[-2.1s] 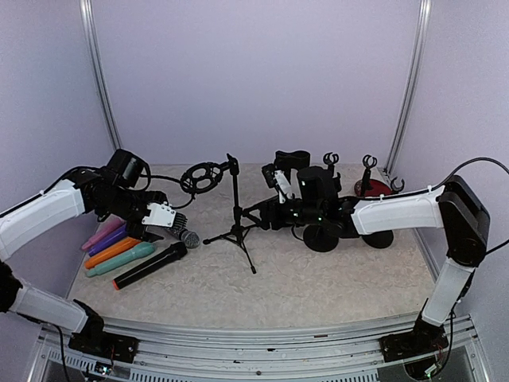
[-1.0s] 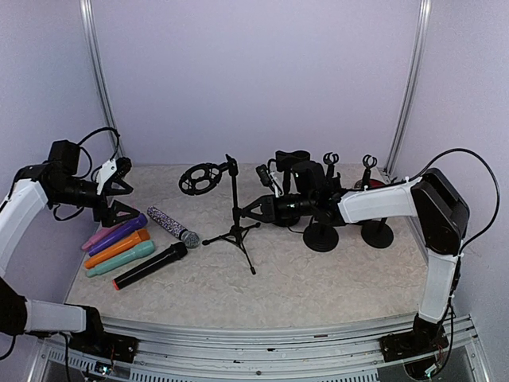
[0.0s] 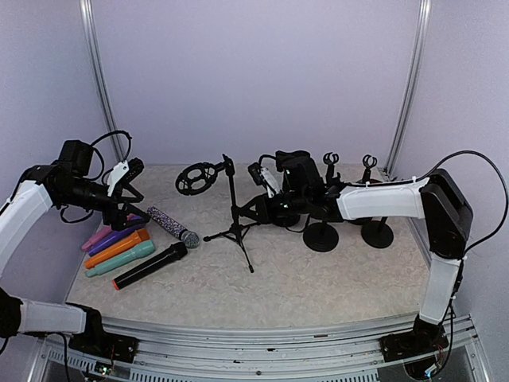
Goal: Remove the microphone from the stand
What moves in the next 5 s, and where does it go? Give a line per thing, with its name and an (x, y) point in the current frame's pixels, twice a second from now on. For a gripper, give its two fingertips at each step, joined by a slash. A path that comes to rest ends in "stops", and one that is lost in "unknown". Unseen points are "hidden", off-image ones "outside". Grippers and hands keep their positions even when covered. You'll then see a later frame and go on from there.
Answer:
black tripod microphone stand with shock mount: (221, 208) (221, 206) (221, 206) (221, 206) (221, 206) (222, 206) (224, 213) (223, 219) (221, 218) (221, 218) (225, 216)
robot's right gripper: (241, 213)/(244, 212) (249, 223)/(249, 223) (243, 221)/(257, 211) (236, 210)/(243, 205) (237, 211)/(240, 210) (238, 211)/(240, 210) (242, 219)/(244, 218) (237, 229)/(240, 226) (239, 226)/(242, 222) (240, 225)/(242, 220) (241, 232)/(250, 213)

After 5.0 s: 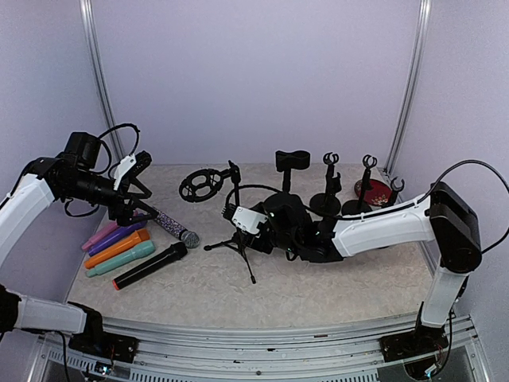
robot's right gripper: (240, 233)/(251, 212) (253, 209)/(262, 200) (244, 225)/(251, 221) (242, 225)/(246, 222) (241, 225)/(244, 222) (240, 225)/(243, 220) (243, 224)/(246, 218) (246, 222)/(247, 216) (240, 212)/(257, 186) (249, 210)/(259, 206) (243, 221)/(249, 220)

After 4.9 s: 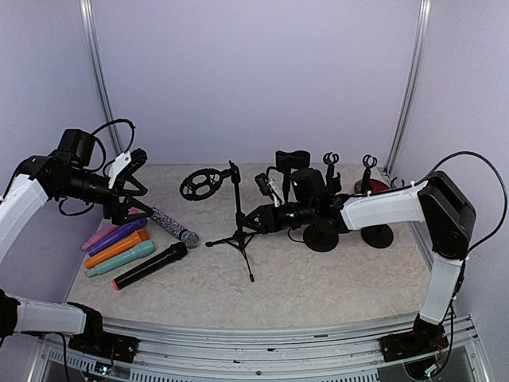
black tripod microphone stand with shock mount: (226, 215) (226, 214) (226, 213) (226, 212) (227, 219) (227, 229) (227, 229) (227, 226) (227, 211) (227, 196) (227, 196)
robot's left gripper: (146, 192)/(152, 213) (146, 192)/(152, 213) (146, 192)/(152, 213) (146, 191)/(151, 212) (145, 189)/(151, 210) (145, 190)/(151, 210) (145, 198)/(152, 218) (143, 197)/(150, 217) (141, 196)/(148, 216) (136, 201)/(148, 222) (132, 208)/(151, 223)
robot's right gripper: (243, 222)/(249, 221) (243, 221)/(246, 220) (242, 222)/(246, 218) (243, 221)/(246, 216) (240, 228)/(250, 206) (244, 210)/(267, 189) (241, 240)/(258, 231) (239, 260)/(242, 259) (247, 231)/(247, 231) (236, 226)/(263, 215) (288, 217)/(321, 206)

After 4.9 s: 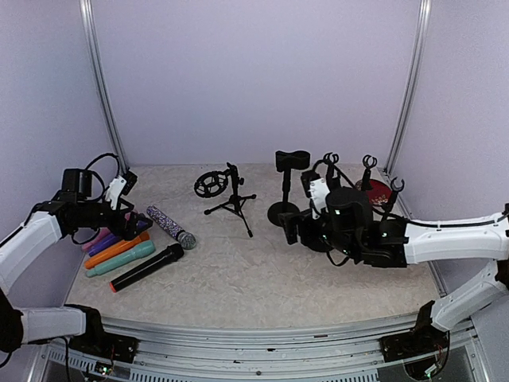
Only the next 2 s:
robot's left gripper: (133, 207)/(151, 222) (128, 217)/(150, 228) (130, 210)/(153, 218) (128, 201)/(152, 209) (126, 200)/(150, 206)
robot's right gripper: (279, 215)/(313, 204) (378, 215)/(410, 217) (380, 208)/(411, 209) (387, 209)/(416, 211) (378, 210)/(406, 208)

